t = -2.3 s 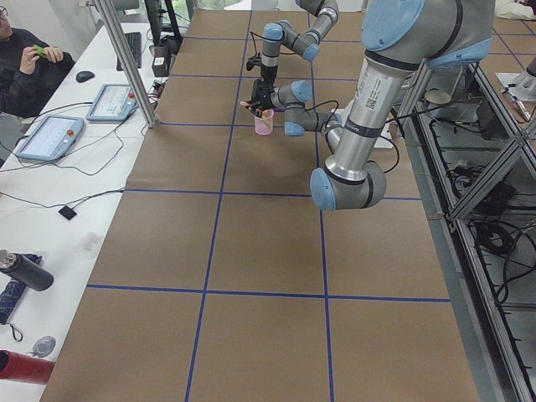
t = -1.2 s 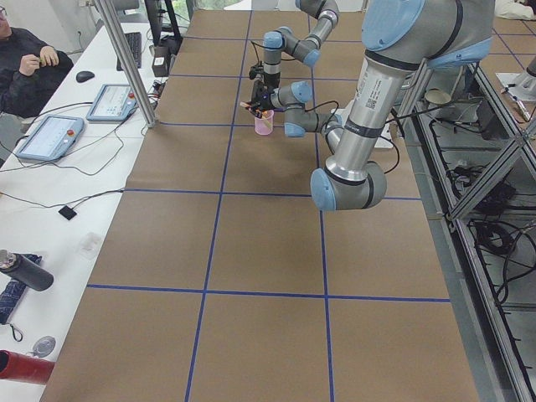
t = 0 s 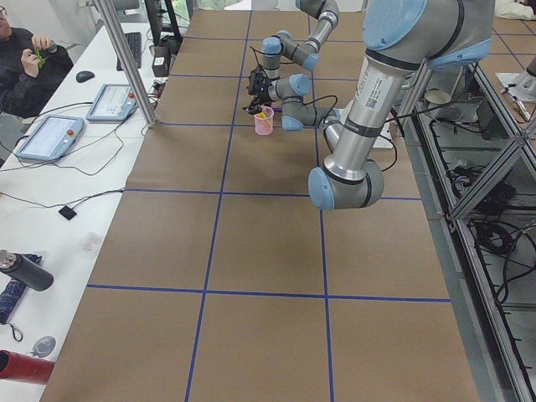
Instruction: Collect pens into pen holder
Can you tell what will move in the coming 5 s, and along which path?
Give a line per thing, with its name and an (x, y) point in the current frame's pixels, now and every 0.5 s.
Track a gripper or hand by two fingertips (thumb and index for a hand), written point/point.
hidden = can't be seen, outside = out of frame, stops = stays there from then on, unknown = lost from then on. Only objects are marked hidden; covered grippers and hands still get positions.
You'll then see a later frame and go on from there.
hand on the left: (33, 51)/(39, 56) (34, 53)/(41, 57) (35, 54)/(43, 58) (36, 56)/(45, 59) (38, 56)/(47, 59) (41, 56)/(49, 59) (43, 55)/(50, 59) stops
hand on the right: (34, 44)/(39, 47) (38, 46)/(42, 51) (41, 49)/(44, 54) (44, 52)/(47, 58) (44, 53)/(53, 59) (44, 53)/(60, 60) (44, 53)/(62, 59) (44, 49)/(51, 53) (42, 48)/(48, 52) stops
robot's left gripper: (244, 108)/(248, 90) (230, 103)/(233, 84) (225, 106)/(228, 87) (224, 107)/(228, 88) (224, 108)/(227, 89) (224, 108)/(227, 90) (224, 109)/(227, 90) (224, 109)/(227, 91) (223, 109)/(226, 91) (218, 116)/(221, 98) (215, 126)/(218, 108)
robot's right gripper: (270, 113)/(275, 103) (270, 113)/(274, 104) (269, 112)/(272, 103) (269, 113)/(271, 104) (269, 113)/(271, 106) (269, 114)/(271, 107) (269, 113)/(270, 109) (269, 112)/(270, 110) (264, 102)/(265, 101) (258, 87)/(258, 85) (243, 74)/(243, 73)

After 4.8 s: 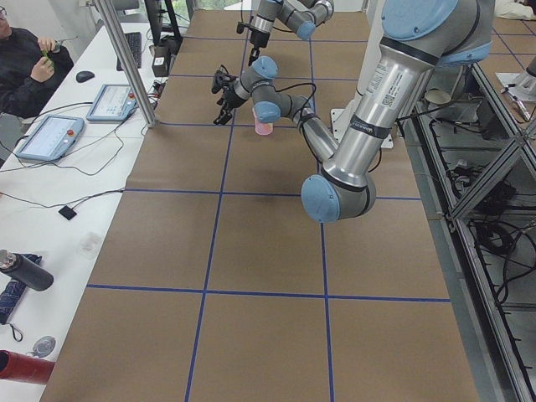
hand on the left: (45, 57)/(51, 61) (45, 57)/(51, 61) (45, 57)/(51, 62) (45, 58)/(52, 63) (46, 60)/(53, 66) (47, 62)/(55, 69) stops
robot's left gripper: (215, 123)/(218, 105) (214, 128)/(217, 110) (214, 132)/(217, 114) (215, 134)/(217, 116) (215, 135)/(217, 117) (214, 136)/(217, 119) (214, 137)/(217, 119) (211, 143)/(215, 126) (197, 161)/(208, 150) (199, 188)/(212, 171) (206, 224)/(215, 203)
robot's right gripper: (249, 77)/(250, 76) (246, 79)/(246, 78) (251, 90)/(250, 89) (250, 97)/(249, 95) (253, 101)/(253, 100) (257, 103)/(256, 101) (259, 101)/(256, 93) (251, 82)/(247, 74) (242, 52)/(238, 43) (244, 26)/(238, 17) (252, 13)/(248, 6)

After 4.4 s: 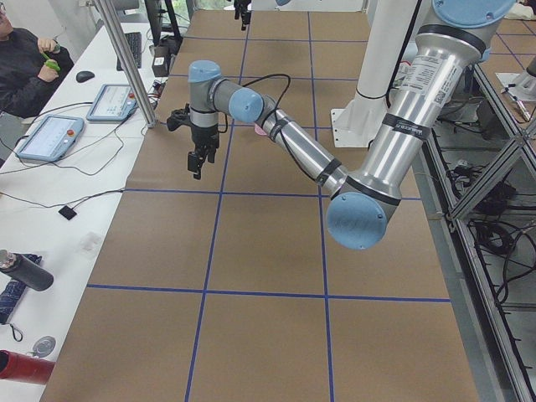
robot's left gripper: (197, 178)/(211, 164) (205, 220)/(214, 200) (211, 232)/(218, 210) (220, 253)/(224, 229) (225, 289)/(227, 260) (227, 299)/(230, 268) (227, 298)/(230, 268) (228, 298)/(230, 267) (228, 298)/(231, 268) (231, 300)/(233, 270) (233, 299)/(235, 269)
robot's right gripper: (243, 33)/(237, 23) (250, 14)/(245, 6) (255, 13)/(253, 6) (258, 11)/(257, 4) (261, 11)/(261, 5) (263, 9)/(263, 4) (263, 8)/(263, 3) stops

